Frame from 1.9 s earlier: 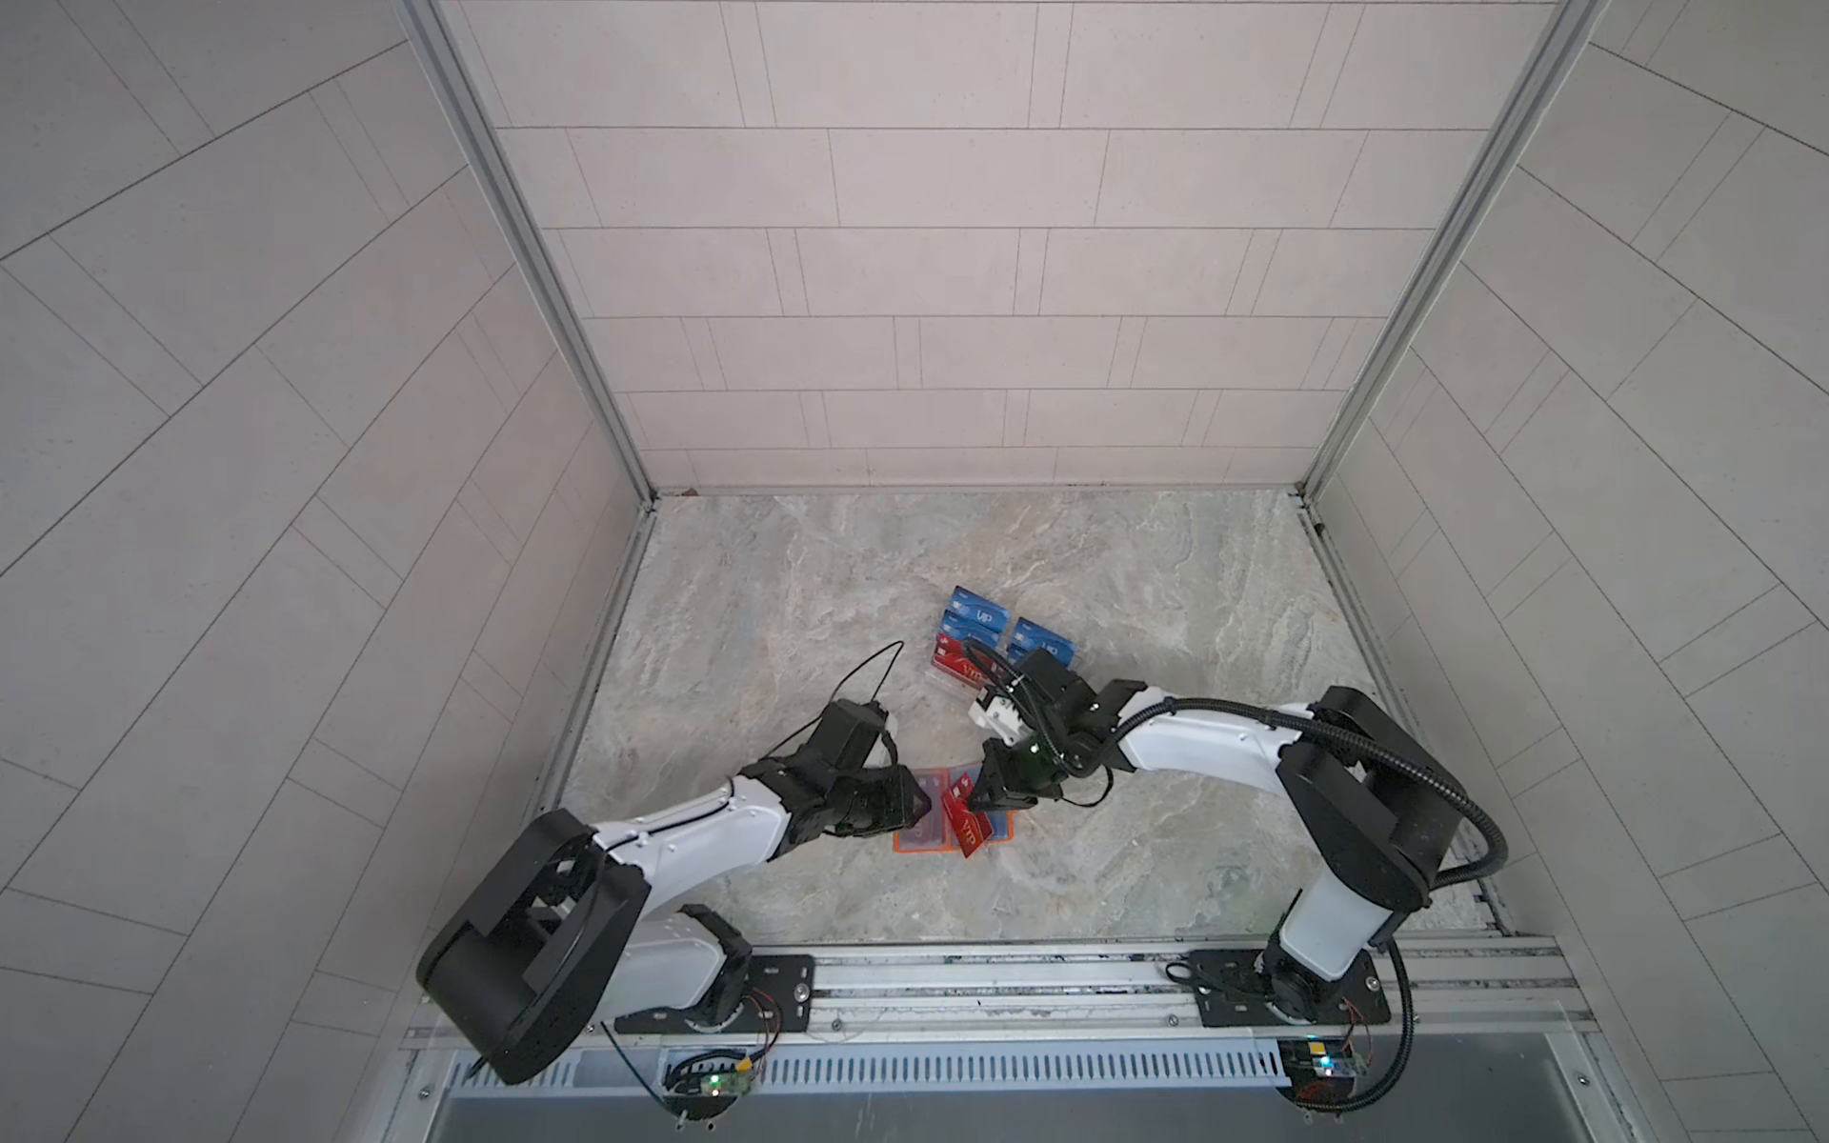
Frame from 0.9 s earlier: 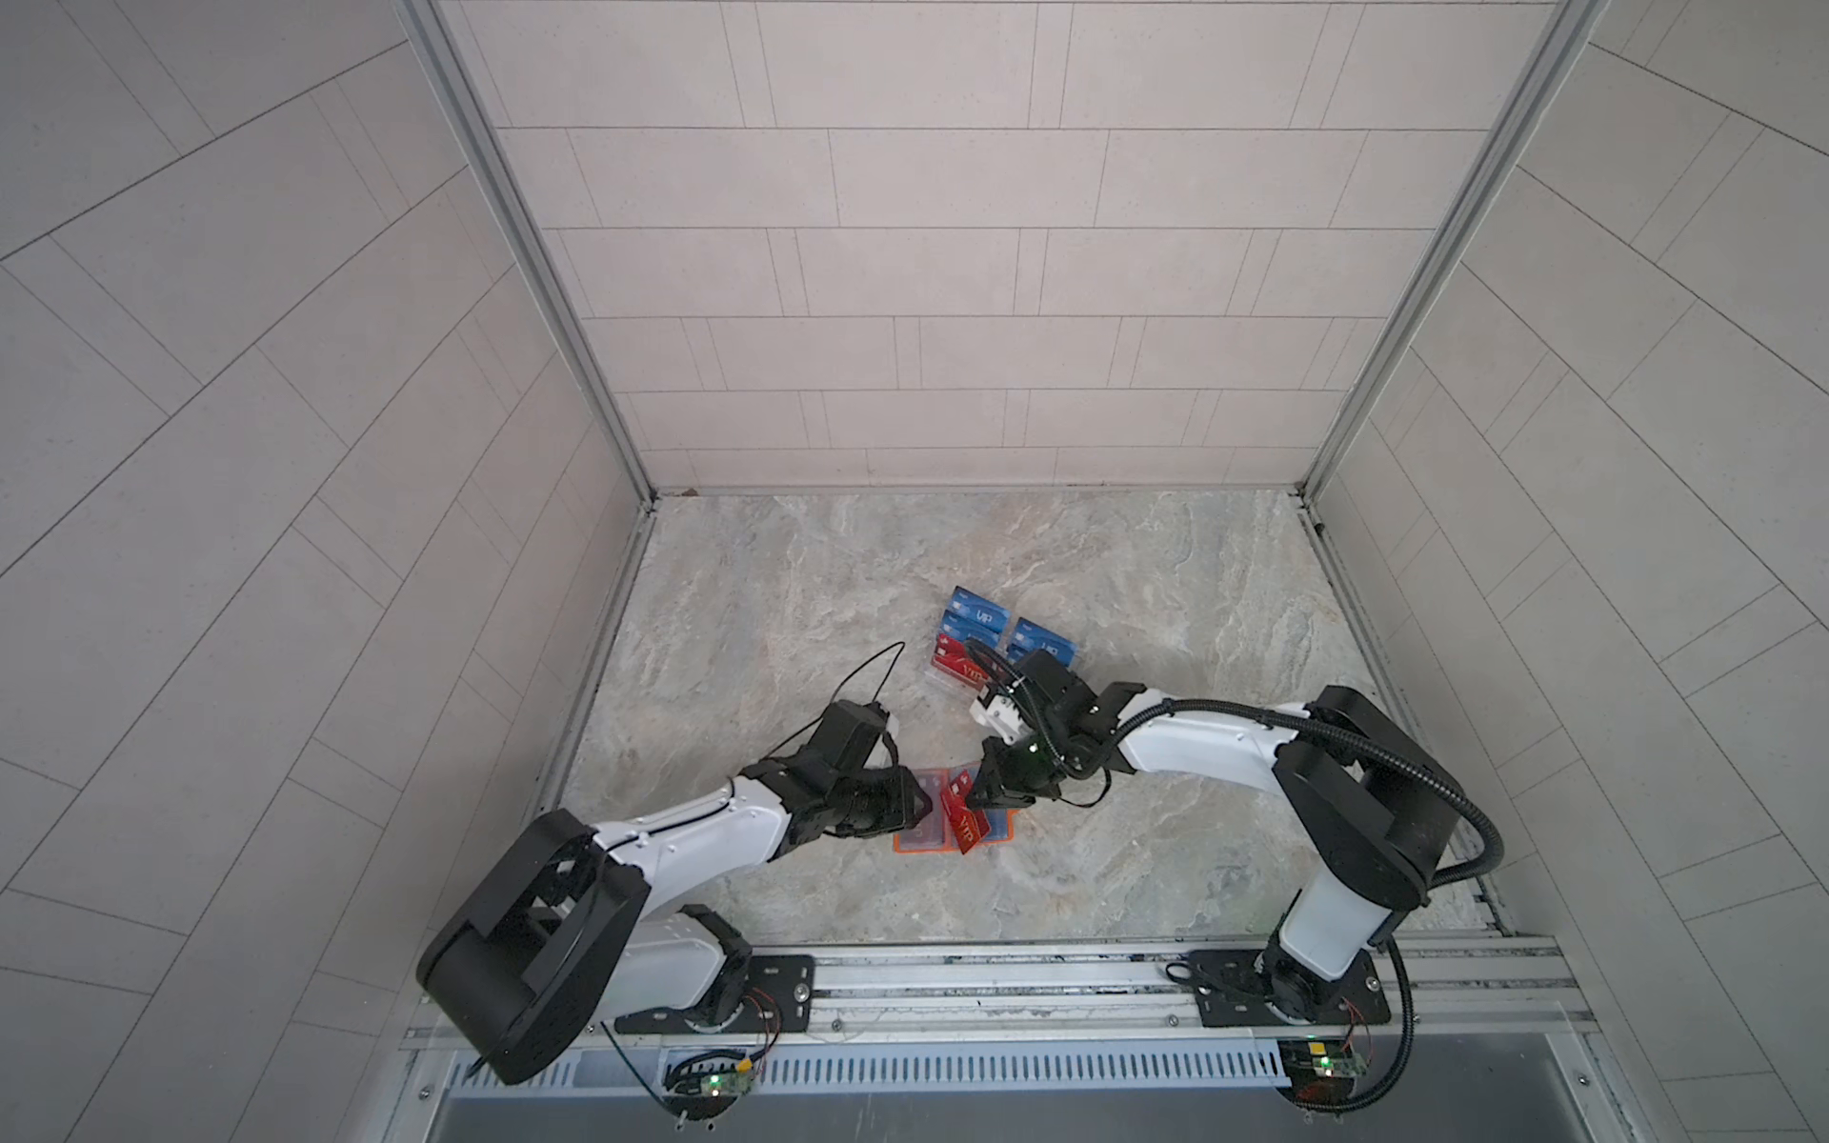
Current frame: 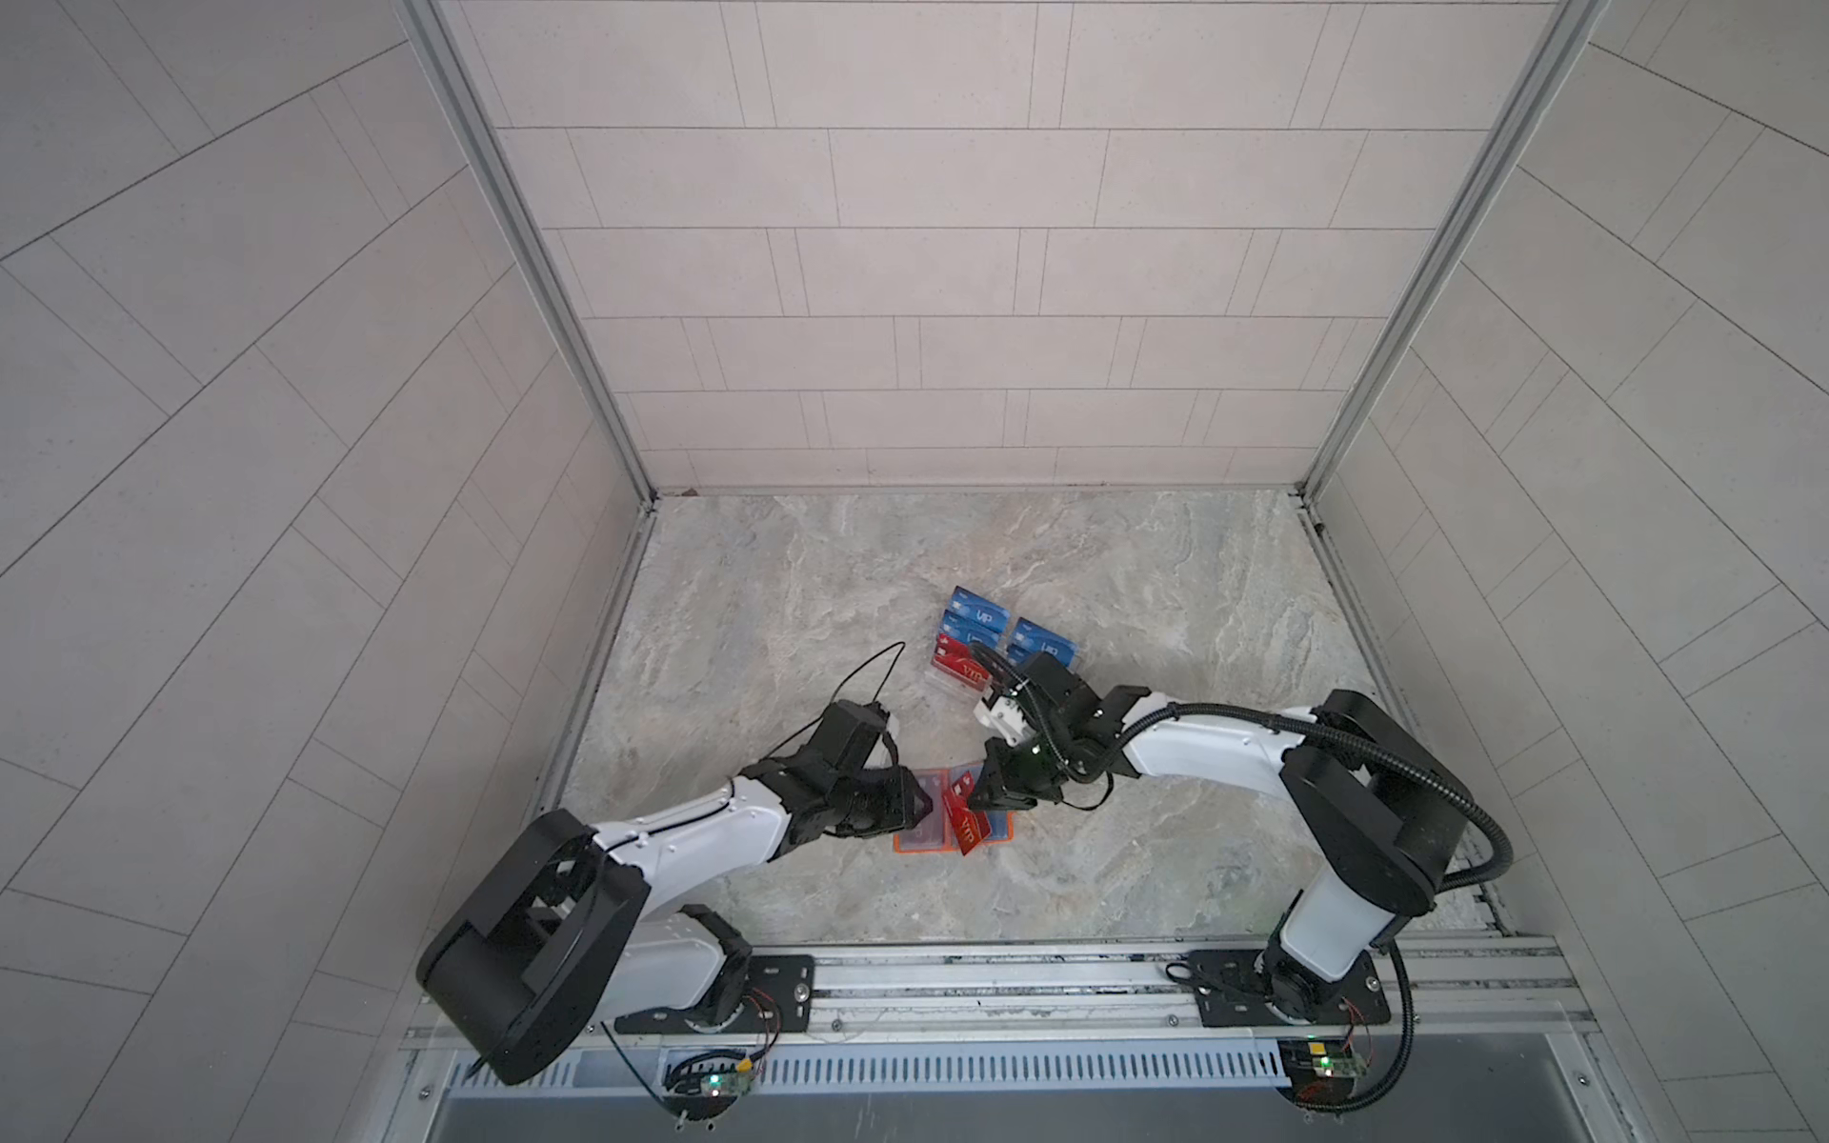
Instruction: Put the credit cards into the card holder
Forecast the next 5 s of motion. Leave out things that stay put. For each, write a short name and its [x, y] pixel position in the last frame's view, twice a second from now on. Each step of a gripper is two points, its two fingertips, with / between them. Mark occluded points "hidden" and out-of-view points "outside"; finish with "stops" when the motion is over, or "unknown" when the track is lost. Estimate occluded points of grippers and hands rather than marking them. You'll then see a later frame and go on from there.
red credit card: [966, 817] [969, 820] [959, 813] [950, 806] [946, 800] [945, 801] [945, 802] [947, 800] [939, 802] stops
right gripper: [972, 806]/[969, 797] [972, 809]/[969, 800] [963, 804]/[960, 795] [956, 798]/[954, 789] [955, 796]/[952, 787] [951, 800]/[948, 791] [952, 804]/[949, 796] [956, 807]/[953, 797] [941, 812]/[939, 801] stops

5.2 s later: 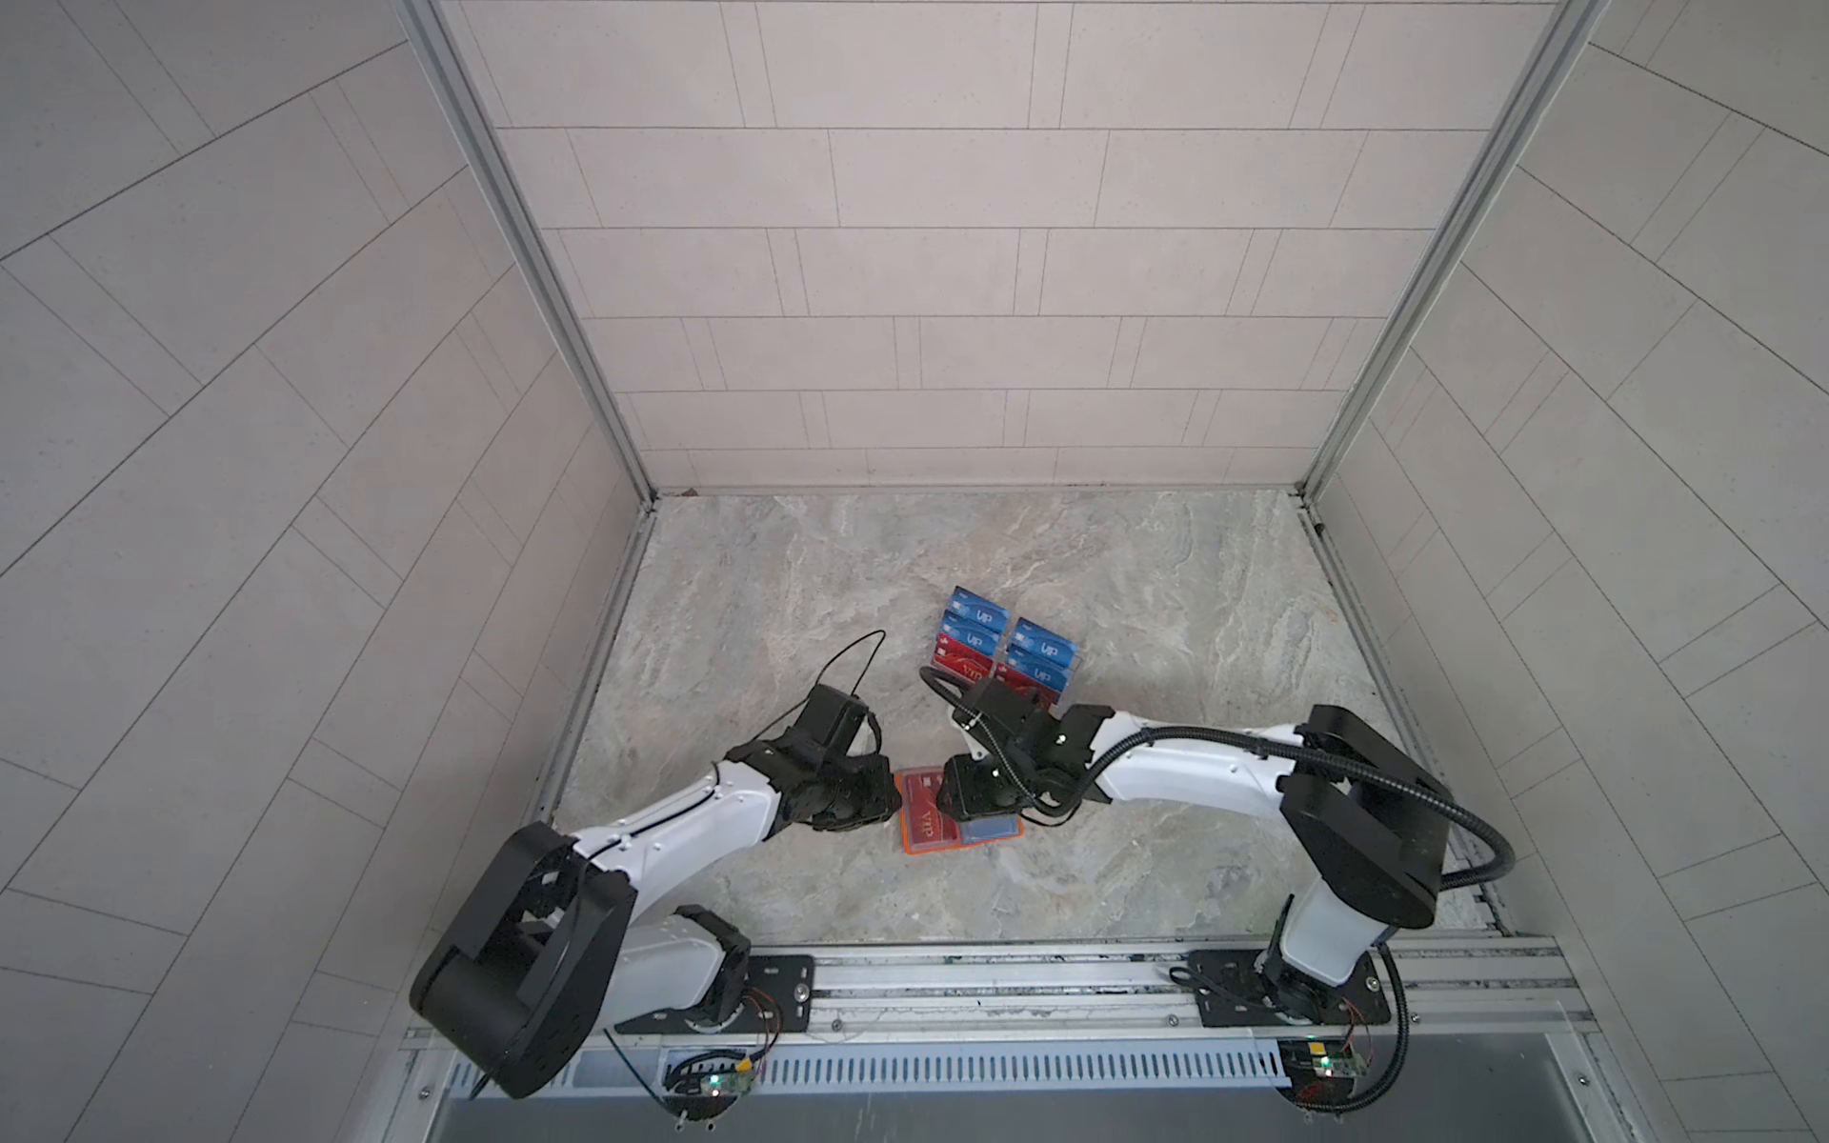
left gripper: [900, 806]/[903, 797] [920, 803]/[923, 794] [923, 808]/[926, 800] [925, 813]/[928, 805] [929, 805]/[932, 796] [953, 793]/[956, 785] [969, 792]/[972, 784] stops
right gripper: [940, 812]/[937, 800] [989, 789]/[983, 777] [994, 803]/[988, 793] stops

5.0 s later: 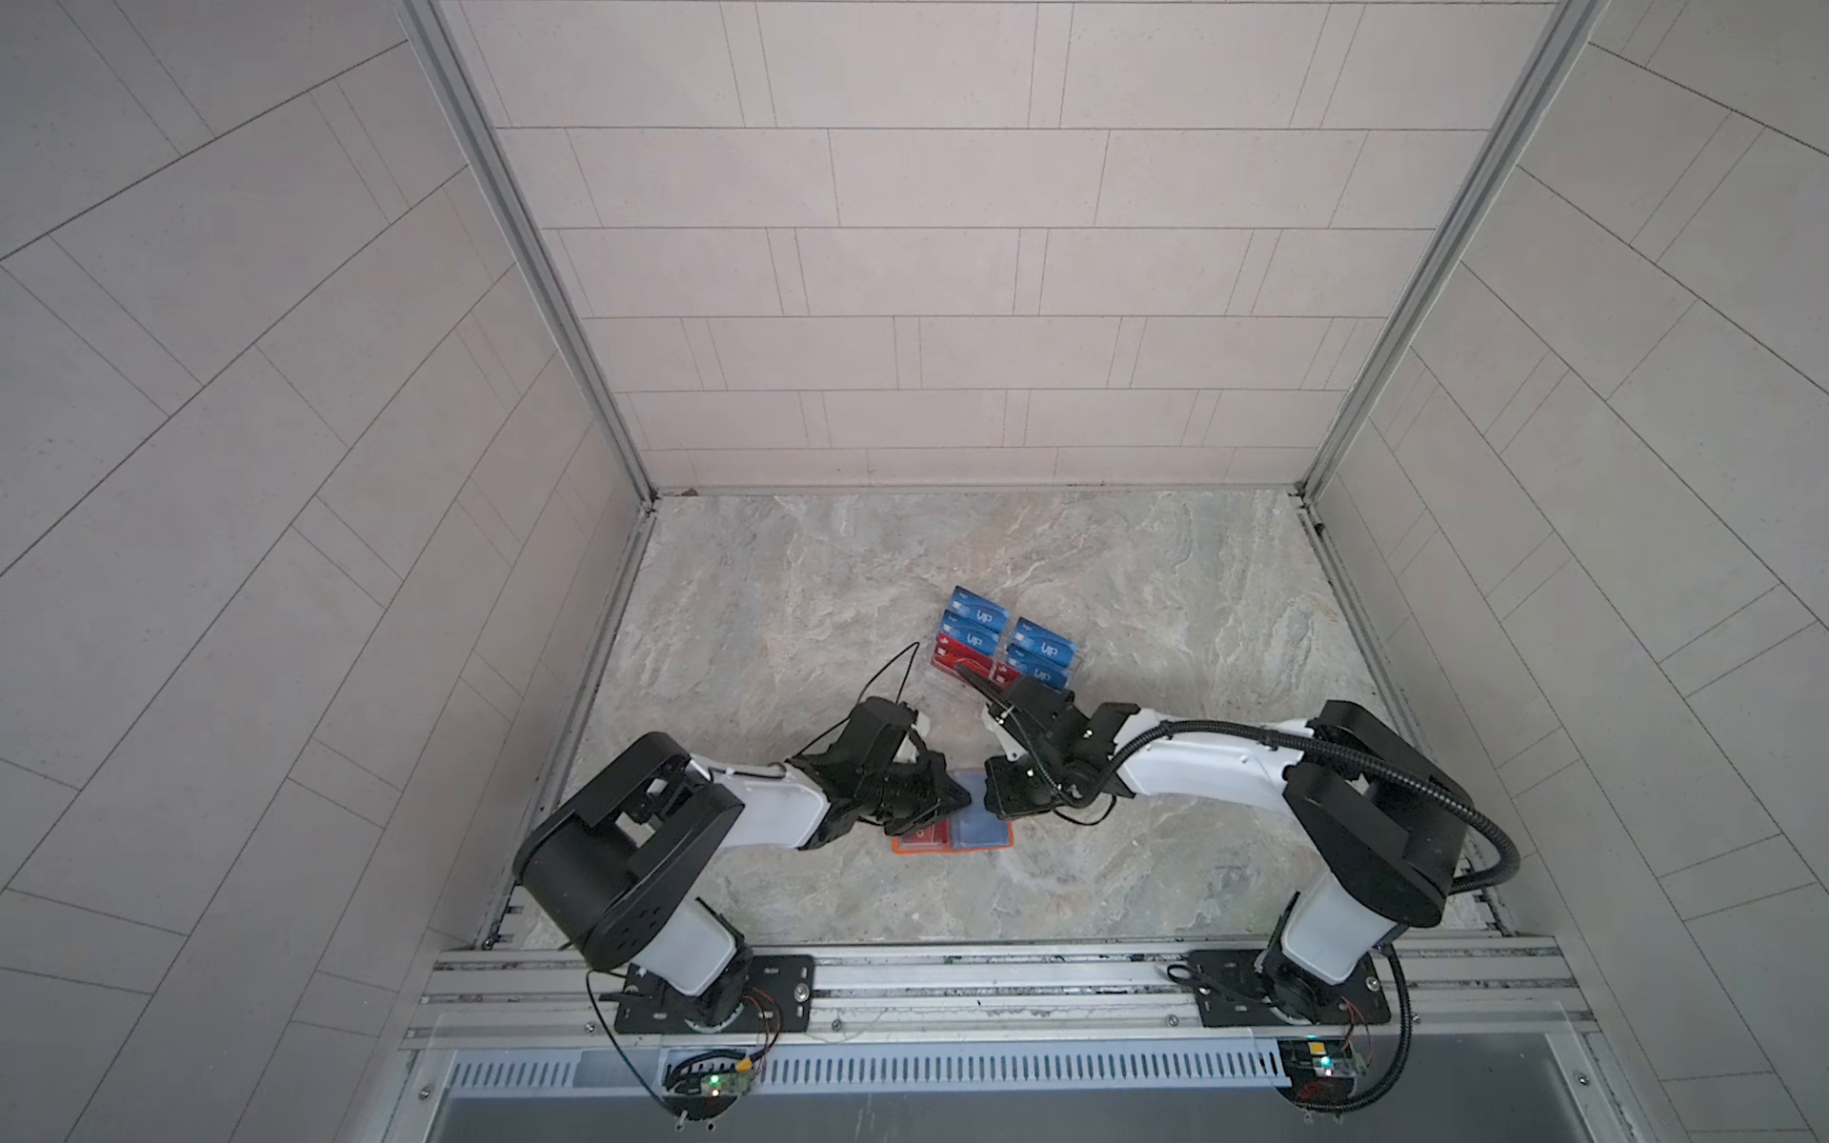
left gripper: [969, 803]/[972, 794] [966, 800]/[969, 792] [965, 802]/[967, 793] [963, 803]/[966, 794] [969, 800]/[969, 792] [952, 803]/[958, 790] [909, 786]/[917, 774] [906, 810]/[912, 799] stops
right gripper: [994, 814]/[989, 806] [1003, 806]/[997, 797] [1000, 809]/[995, 800] [997, 812]/[992, 803] [986, 817]/[980, 809] [971, 815]/[965, 807] [926, 823]/[920, 814] [918, 818]/[912, 809] [936, 761]/[930, 753] [1003, 680]/[994, 669] [1017, 678]/[1004, 666]

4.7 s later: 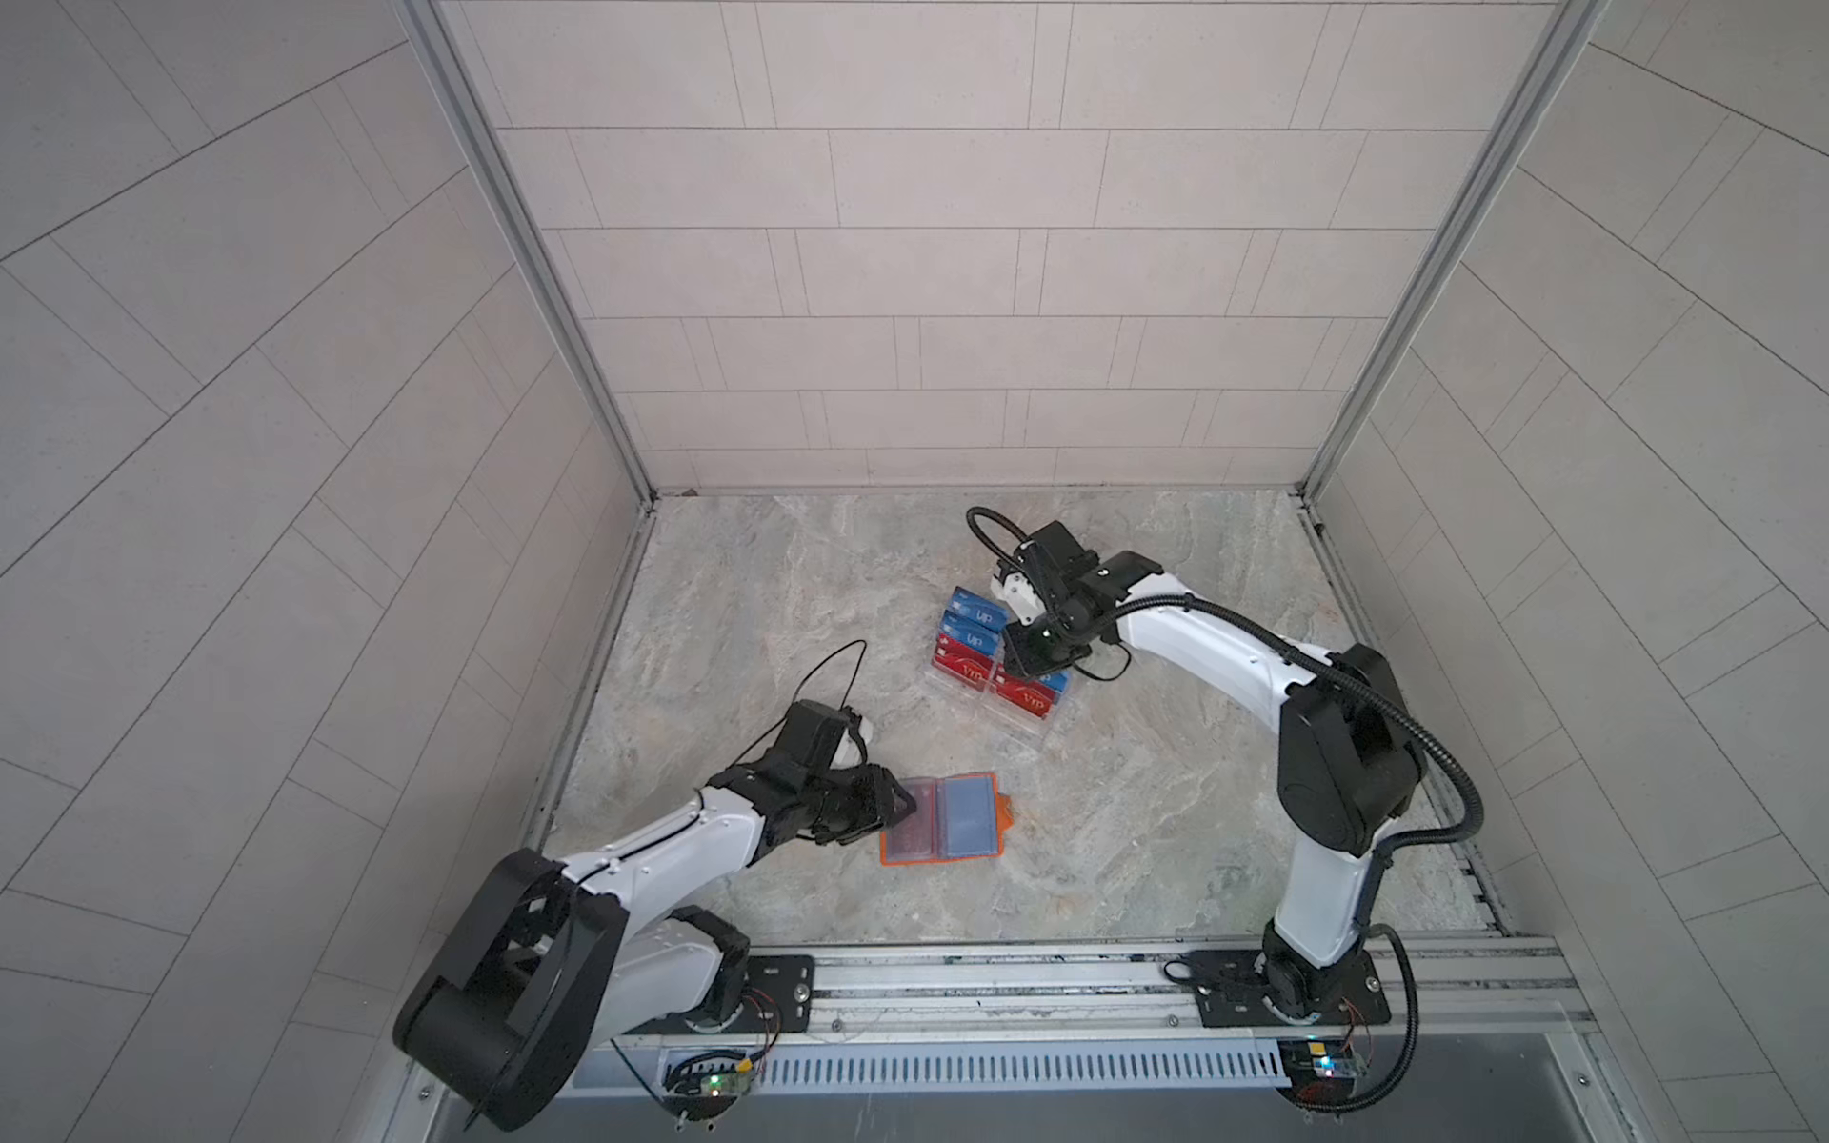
red credit card: [1023, 692] [1023, 692] [1023, 692] [1020, 692] [1018, 692] [1009, 689] [980, 739] [956, 804] [955, 813] stops
right gripper: [1015, 677]/[1003, 666] [1018, 679]/[1005, 666] [1017, 683]/[1006, 672] [1017, 685]/[1009, 677] [1017, 684]/[1011, 677] [1013, 680]/[1006, 673] [988, 730]/[980, 722] [962, 796]/[957, 787] [960, 802]/[957, 794] stops

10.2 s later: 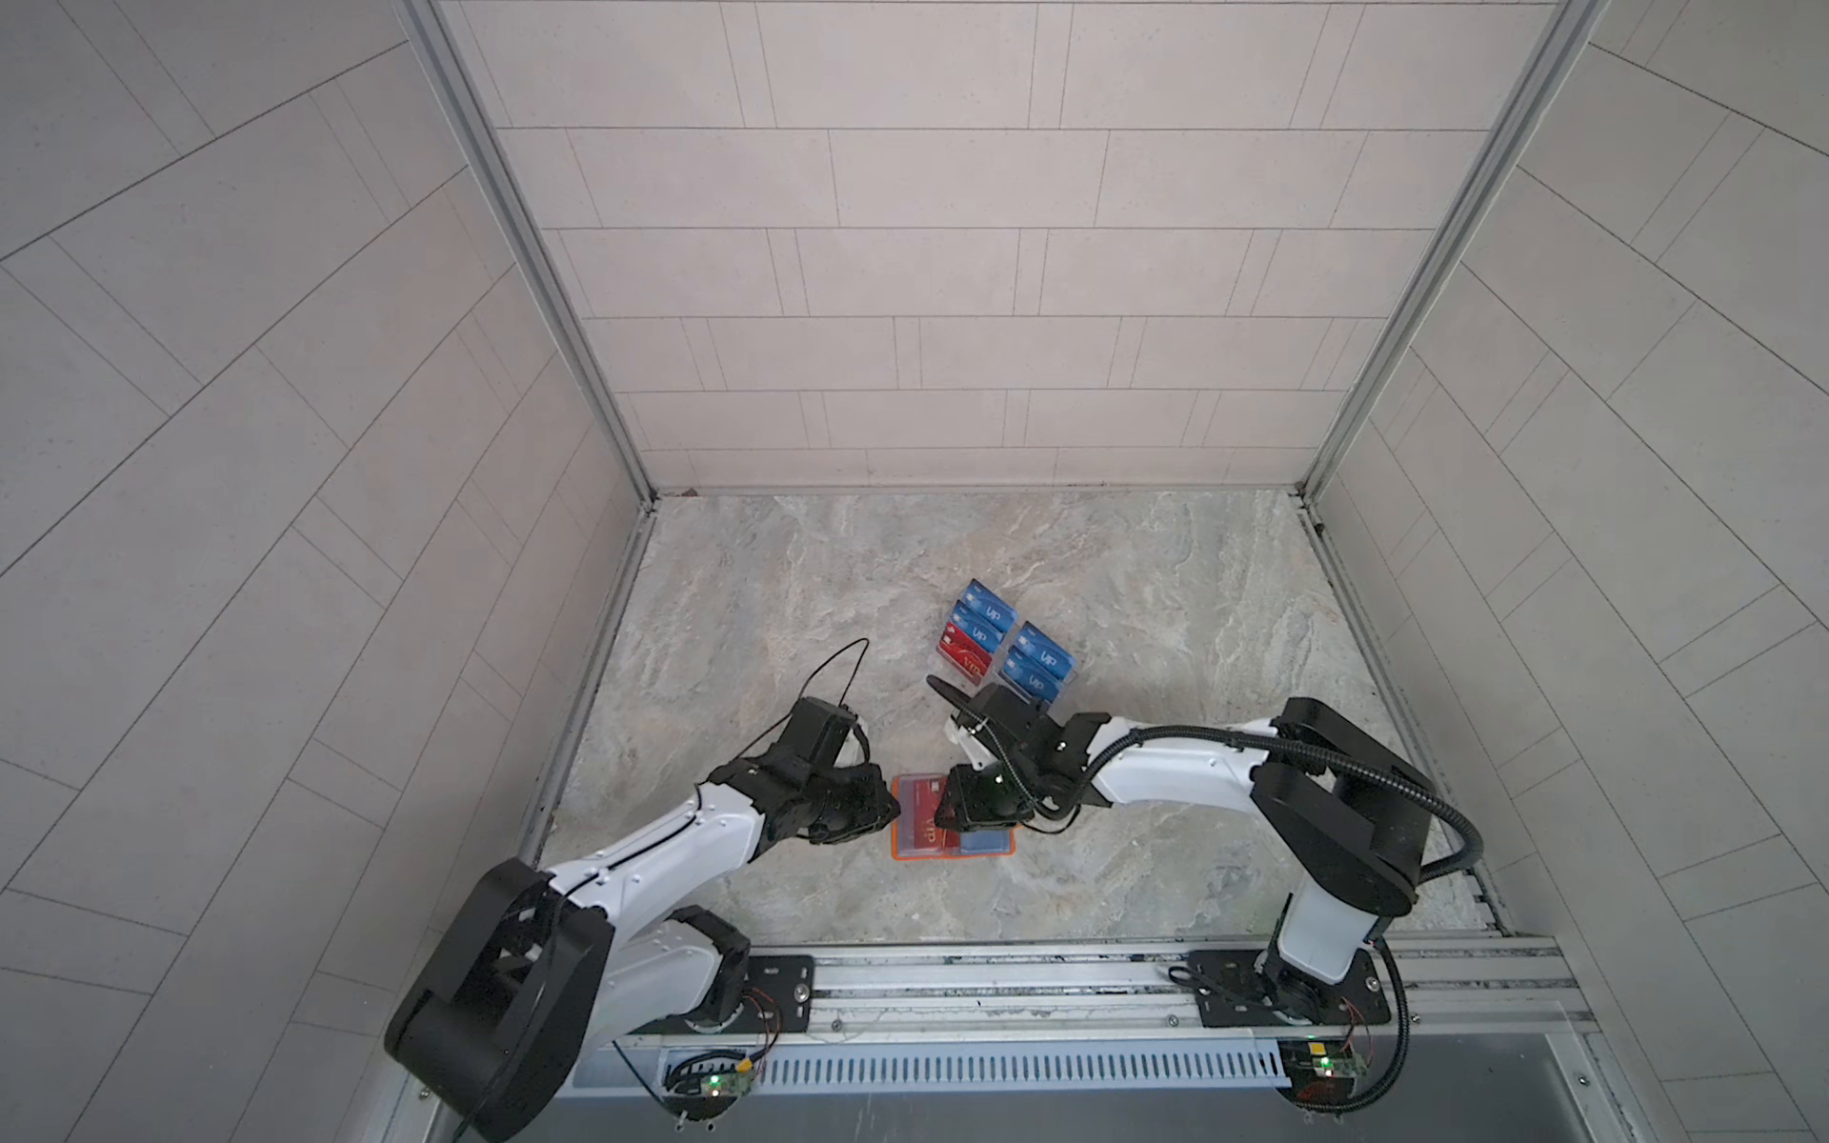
left gripper: [897, 814]/[900, 806] [906, 820]/[909, 812] [893, 820]/[895, 812] [895, 820]/[898, 812] [897, 820]/[900, 812] [901, 808]/[904, 799] [936, 800]/[939, 792] [964, 800]/[967, 792] [973, 801]/[975, 792] stops
right gripper: [937, 823]/[934, 814] [923, 823]/[920, 814] [928, 834]/[923, 822] [926, 835]/[921, 823] [928, 837]/[922, 825] [958, 834]/[951, 824] [993, 832]/[984, 823] stops

